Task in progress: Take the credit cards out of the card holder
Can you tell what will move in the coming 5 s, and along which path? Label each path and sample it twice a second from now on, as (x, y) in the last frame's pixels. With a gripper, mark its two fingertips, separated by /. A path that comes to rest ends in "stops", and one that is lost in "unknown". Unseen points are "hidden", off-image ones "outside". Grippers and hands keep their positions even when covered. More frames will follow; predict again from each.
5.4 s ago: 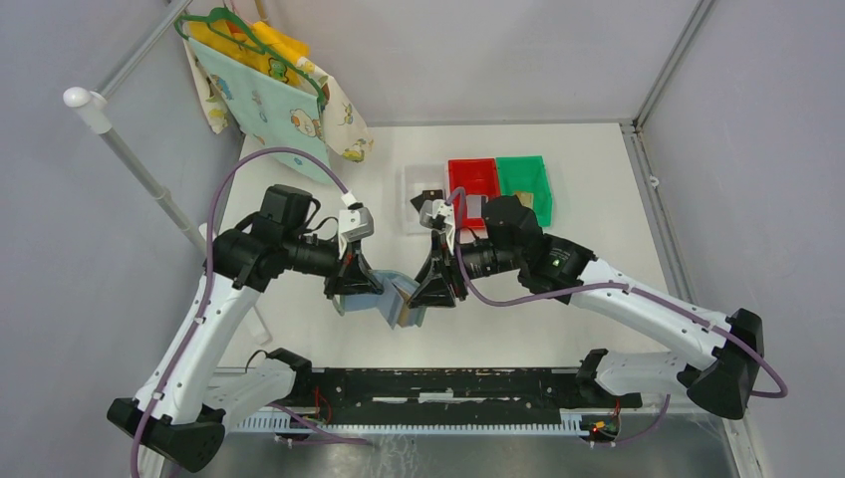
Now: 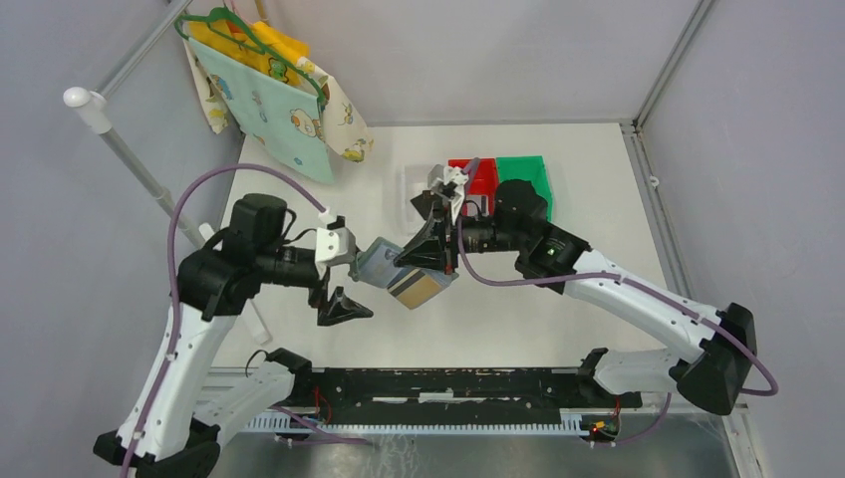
green card holder with blue sleeves: (404, 272) (404, 271) (403, 270) (403, 270) (403, 269) (403, 268) (405, 270) (402, 270) (391, 244) (379, 226) (380, 226)
silver credit card: (387, 263) (388, 262) (388, 261) (389, 260) (390, 260) (391, 259) (392, 261) (391, 260) (385, 237) (374, 219) (376, 219)
robot's left gripper: (373, 265)/(374, 311) (377, 252)/(383, 290) (387, 257)/(387, 262) (390, 253)/(390, 253) (394, 240)/(396, 251) (396, 244)/(396, 244) (395, 245)/(397, 255) (394, 257)/(394, 257) (391, 229)/(391, 229) (381, 212)/(381, 212) (381, 211)/(381, 211)
robot's right gripper: (395, 260)/(395, 260) (400, 247)/(400, 247) (401, 254)/(401, 254) (403, 255)/(402, 252) (403, 253)/(403, 253) (402, 256)/(401, 253) (401, 254)/(401, 254) (406, 254)/(404, 239) (434, 230)/(436, 208) (408, 255)/(407, 243) (395, 251)/(392, 242)

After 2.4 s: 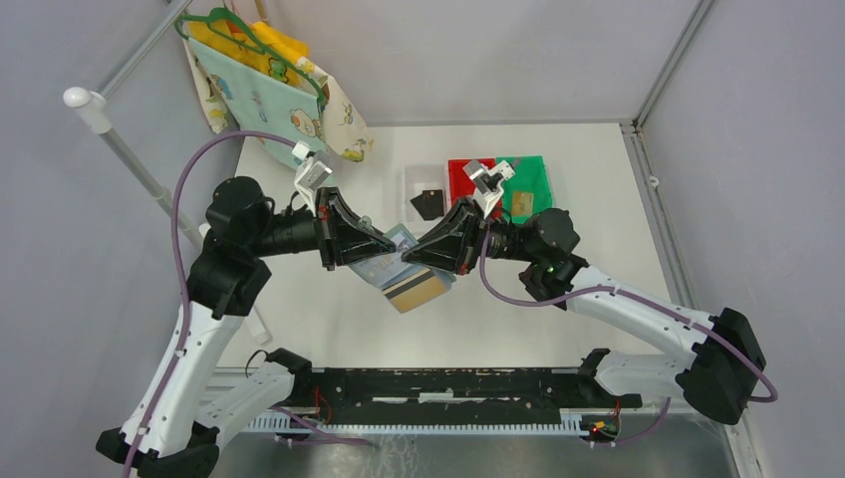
green card holder with blue sleeves: (403, 268) (405, 270) (402, 270) (392, 247) (379, 226) stops
silver credit card: (391, 259) (392, 261) (391, 260) (386, 240) (374, 219) (376, 219) (376, 219) (376, 218) (376, 218) (382, 216) (384, 216)
robot's left gripper: (396, 243)/(396, 243) (395, 243)/(397, 254) (394, 258)/(394, 258) (392, 232)/(392, 232) (381, 212)/(381, 212) stops
robot's right gripper: (402, 255)/(401, 253) (401, 254)/(401, 254) (404, 256)/(402, 245) (436, 229)/(439, 205) (410, 253)/(409, 242) (396, 252)/(393, 243) (388, 243)/(384, 235) (386, 238)/(381, 233) (380, 228)/(378, 227) (383, 224)/(383, 224) (388, 228)/(388, 228)

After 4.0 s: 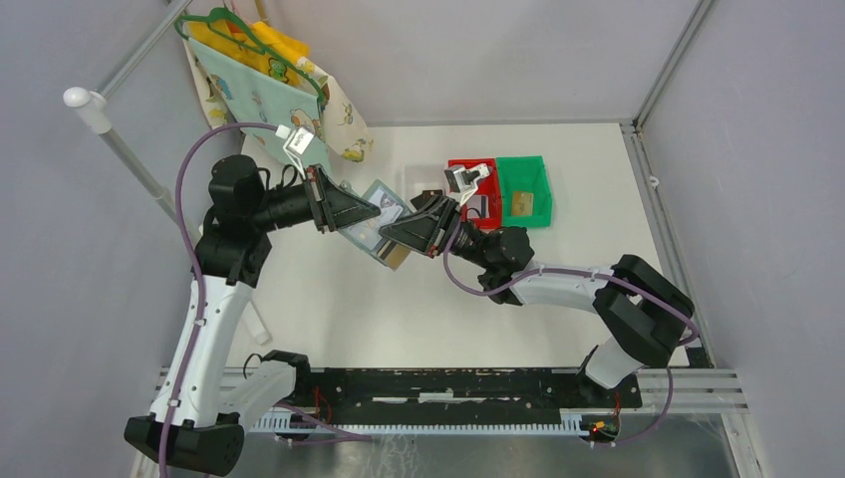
silver credit card: (376, 218) (381, 216) (384, 216) (385, 217) (386, 218) (389, 220) (389, 221) (391, 221) (395, 224) (414, 233) (446, 205)
robot's right gripper: (380, 228)/(378, 227) (382, 223)/(382, 223) (388, 228)/(388, 228) (396, 233)/(391, 229) (394, 231)/(393, 230) (396, 233)/(396, 233) (397, 234)/(397, 234) (400, 234)/(395, 231) (392, 230)/(390, 229) (408, 243)/(408, 243) (447, 205)/(447, 205)

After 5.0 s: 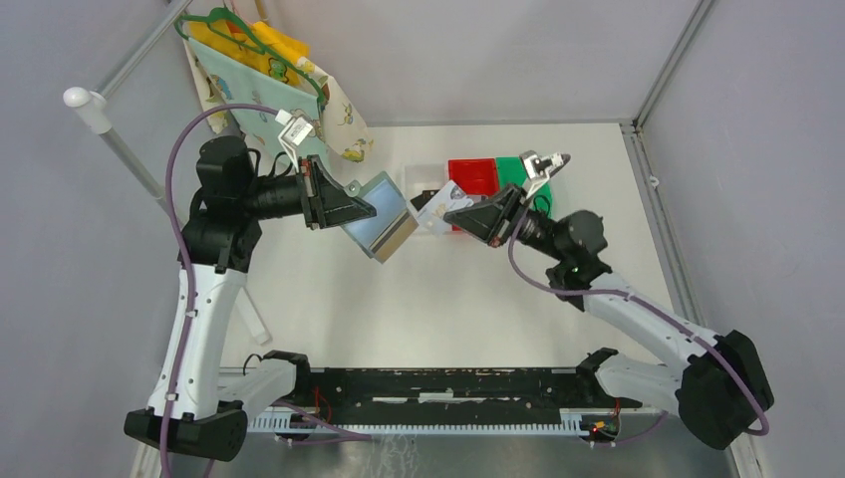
green card holder with blue sleeves: (379, 217) (375, 223) (377, 220) (378, 218) (379, 216) (379, 216) (380, 222) (382, 230) (378, 229) (373, 223) (385, 201)
silver credit card: (444, 207) (476, 173) (472, 183) (471, 189) (472, 193) (475, 201) (478, 204) (481, 206) hidden hidden hidden
robot's left gripper: (376, 209)/(376, 209) (373, 216)/(373, 216) (377, 213)/(377, 213) (378, 211)/(378, 211) (378, 207)/(378, 207) (378, 207)/(378, 207) (379, 211)/(379, 211) (378, 223)/(378, 223) (377, 237)/(377, 237) (372, 217)/(377, 245) (372, 215)/(376, 243)
robot's right gripper: (446, 213)/(446, 213) (478, 179)/(478, 179) (469, 186)/(469, 186) (469, 196)/(469, 196) (470, 196)/(470, 196) (469, 208)/(486, 202) (445, 167)/(475, 150) (401, 232)/(399, 192) (388, 253)/(384, 232) (379, 226)/(379, 226) (391, 196)/(391, 196)

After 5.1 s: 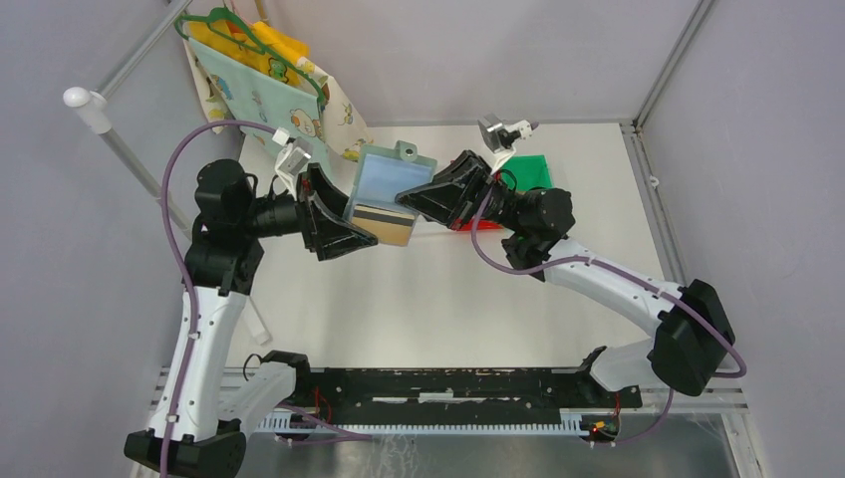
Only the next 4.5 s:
green card holder with blue sleeves: (389, 193) (391, 204) (393, 215) (389, 222) (380, 226) (369, 225) (364, 231) (372, 231) (376, 233) (380, 235)
robot's left gripper: (374, 215)/(377, 237) (377, 221)/(377, 225) (375, 233)/(376, 238) (374, 237)/(375, 242) (367, 238)/(369, 243) (338, 215)/(342, 222) (328, 207)/(332, 215) (336, 201)/(339, 209) (339, 201)/(343, 209) (343, 208)/(346, 216)
robot's right gripper: (396, 194)/(396, 194) (401, 195)/(400, 191) (402, 199)/(404, 180) (405, 218)/(406, 188) (385, 238)/(389, 203) (374, 235)/(390, 193) (373, 227)/(399, 199) (357, 233)/(382, 204) (365, 219)/(392, 196) (368, 220)/(386, 201)

